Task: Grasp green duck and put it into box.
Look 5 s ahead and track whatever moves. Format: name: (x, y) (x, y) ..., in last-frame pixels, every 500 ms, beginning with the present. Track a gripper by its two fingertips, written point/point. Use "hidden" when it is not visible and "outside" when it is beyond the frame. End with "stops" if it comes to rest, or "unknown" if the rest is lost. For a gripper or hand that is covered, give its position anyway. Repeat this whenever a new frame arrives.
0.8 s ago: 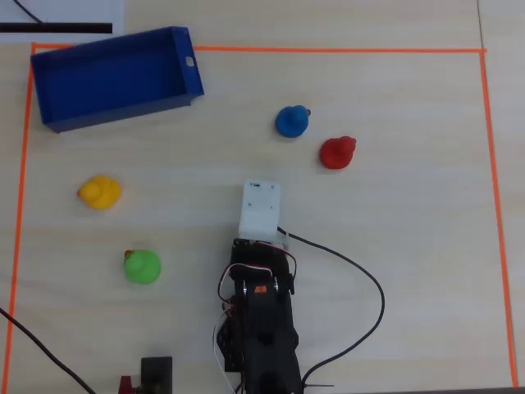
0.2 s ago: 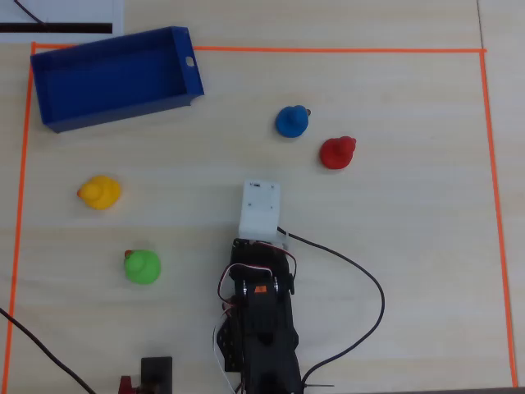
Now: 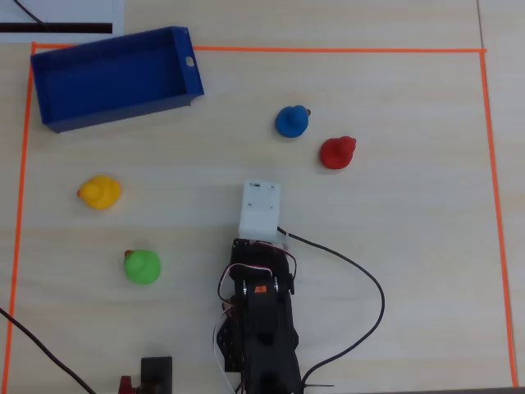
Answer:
green rubber duck: (142, 267) (142, 267) (142, 267) (142, 267) (142, 267) (142, 267) hidden hidden hidden hidden (116, 126)
gripper: (255, 243)/(251, 243) (255, 243)/(251, 243) (255, 243)/(251, 243) (268, 243)/(255, 239) (254, 210)/(223, 201) (168, 232)/(134, 231) (151, 262)/(118, 269) (139, 256)/(107, 265) (156, 251)/(126, 258) (158, 256)/(150, 258) (148, 148)/(140, 145)

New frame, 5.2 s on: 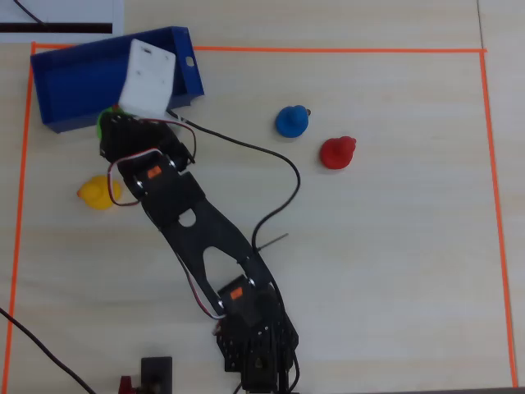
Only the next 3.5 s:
green rubber duck: (116, 126) (115, 87) (129, 77) hidden (135, 89) stops
gripper: (122, 112)/(114, 109) (120, 63)/(112, 60) (143, 75)/(129, 70) (137, 66)/(137, 65) (212, 163)/(212, 163) (237, 224)/(237, 224) (250, 243)/(250, 243) (262, 243)/(261, 243)

